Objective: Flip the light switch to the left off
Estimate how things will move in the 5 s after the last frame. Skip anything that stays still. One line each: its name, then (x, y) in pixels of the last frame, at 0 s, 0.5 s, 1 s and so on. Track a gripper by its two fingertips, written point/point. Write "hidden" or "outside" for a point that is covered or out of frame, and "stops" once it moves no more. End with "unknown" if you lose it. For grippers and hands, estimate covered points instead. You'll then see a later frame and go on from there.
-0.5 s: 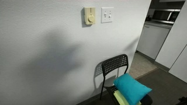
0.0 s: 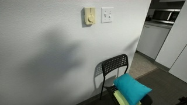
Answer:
gripper: outside (173, 26)/(168, 37) (157, 21)/(154, 31) (156, 20)/(154, 30) (143, 10)/(146, 21) (121, 10)/(126, 19) (114, 11)/(120, 19) (110, 10)/(116, 20) (110, 11)/(114, 20) (108, 14)/(112, 23) (106, 12)/(110, 21)

